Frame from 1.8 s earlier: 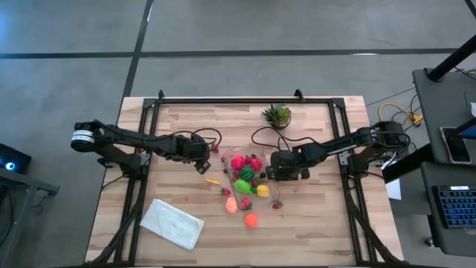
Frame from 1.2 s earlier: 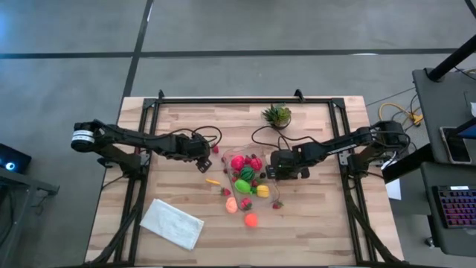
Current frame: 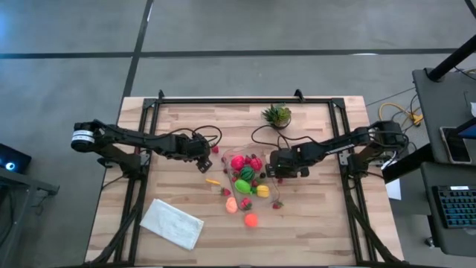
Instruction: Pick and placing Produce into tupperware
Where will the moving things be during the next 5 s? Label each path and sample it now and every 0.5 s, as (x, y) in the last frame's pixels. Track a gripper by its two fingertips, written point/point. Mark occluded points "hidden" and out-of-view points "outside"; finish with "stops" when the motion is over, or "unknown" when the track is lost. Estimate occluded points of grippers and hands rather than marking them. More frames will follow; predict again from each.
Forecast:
robot's left gripper: (198, 150)/(206, 157) (200, 152)/(207, 160) (216, 154)/(224, 159) (220, 157)/(227, 160) (218, 161)/(226, 165) stops
robot's right gripper: (276, 177)/(282, 177) (276, 177)/(281, 175) (272, 173)/(274, 168) (281, 160)/(281, 154) (296, 174)/(295, 164) (291, 184)/(289, 170) (283, 185)/(281, 172) (281, 187)/(279, 177) (281, 185)/(280, 179) (284, 183)/(283, 178) (296, 170)/(296, 164)

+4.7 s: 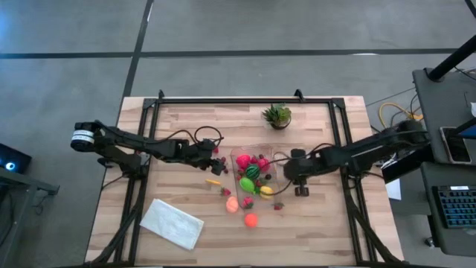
robot's left gripper: (218, 164)/(225, 167) (217, 164)/(225, 168) (215, 164)/(223, 169) (215, 164)/(221, 170) (216, 159)/(220, 169) (221, 149)/(222, 161) (223, 154)/(223, 166) (222, 151)/(223, 162) (224, 154)/(225, 162) stops
robot's right gripper: (288, 180)/(288, 175) (291, 168)/(292, 162) (268, 162)/(270, 155) (283, 167)/(288, 157) (298, 184)/(305, 175) (297, 182)/(305, 174) stops

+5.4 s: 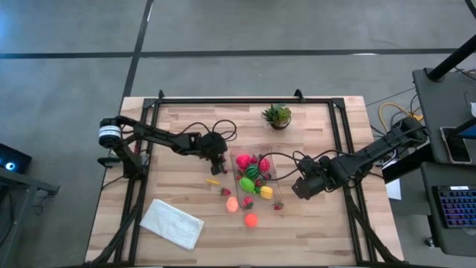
dark red cherry: (223, 159) (223, 159) (222, 158) (222, 158) (224, 157) (223, 145) (234, 150) (245, 160) (237, 167) stops
robot's left gripper: (224, 154)/(225, 160) (225, 153)/(226, 159) (221, 155)/(223, 161) (221, 155)/(222, 160) (223, 155)/(223, 158) (219, 142)/(221, 146) (236, 155)/(236, 158) (249, 154)/(253, 160) (243, 152)/(247, 159) (233, 156)/(238, 161) (224, 156)/(227, 165)
robot's right gripper: (298, 180)/(306, 173) (299, 181)/(307, 174) (299, 181)/(307, 174) (299, 180)/(307, 173) (299, 180)/(307, 173) (299, 180)/(307, 173) (298, 177)/(307, 171) (300, 163)/(308, 157) (312, 156)/(319, 148) (314, 168)/(321, 160) (303, 203)/(308, 193)

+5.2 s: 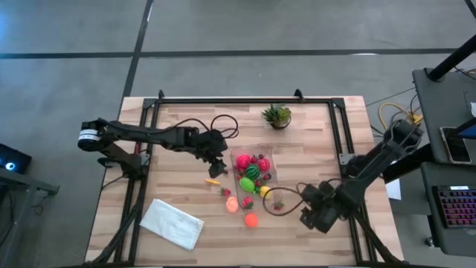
robot's left gripper: (223, 156)/(226, 165) (221, 157)/(224, 166) (221, 157)/(225, 165) (221, 156)/(224, 165) (221, 156)/(224, 165) (221, 156)/(224, 165) (221, 156)/(224, 165) (221, 156)/(224, 165) (217, 155)/(220, 164) (205, 155)/(208, 164) (203, 154)/(206, 163)
robot's right gripper: (303, 210)/(309, 201) (293, 218)/(296, 206) (282, 216)/(285, 205) (277, 213)/(283, 199) (276, 209)/(283, 196) (274, 210)/(280, 199) (275, 210)/(280, 201) (281, 209)/(284, 202) (281, 189)/(286, 181) (273, 170)/(279, 164) (291, 189)/(297, 182)

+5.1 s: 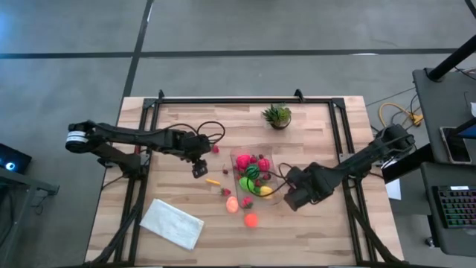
robot's right gripper: (292, 188)/(299, 179) (295, 191)/(308, 190) (291, 185)/(300, 179) (292, 191)/(295, 180) (291, 190)/(294, 178) (291, 189)/(294, 177) (290, 189)/(293, 178) (290, 189)/(294, 178) (291, 187)/(294, 179) stops

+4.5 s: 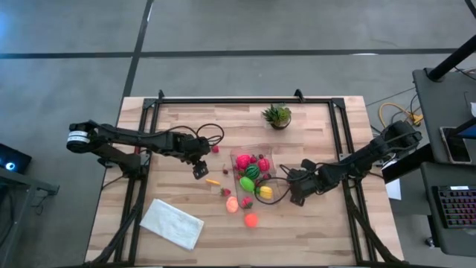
red toy strawberry: hidden (279, 180) (277, 179) (277, 179) hidden hidden hidden hidden (283, 176) (283, 171) (271, 173)
robot's right gripper: (291, 185)/(293, 180) (292, 185)/(293, 182) (284, 189)/(285, 182) (280, 182)/(283, 171) (276, 187)/(278, 175) (276, 183)/(278, 174) (276, 182)/(277, 175) (276, 181)/(277, 175) (280, 179)/(282, 173) (281, 174)/(283, 168) (270, 173)/(272, 168)

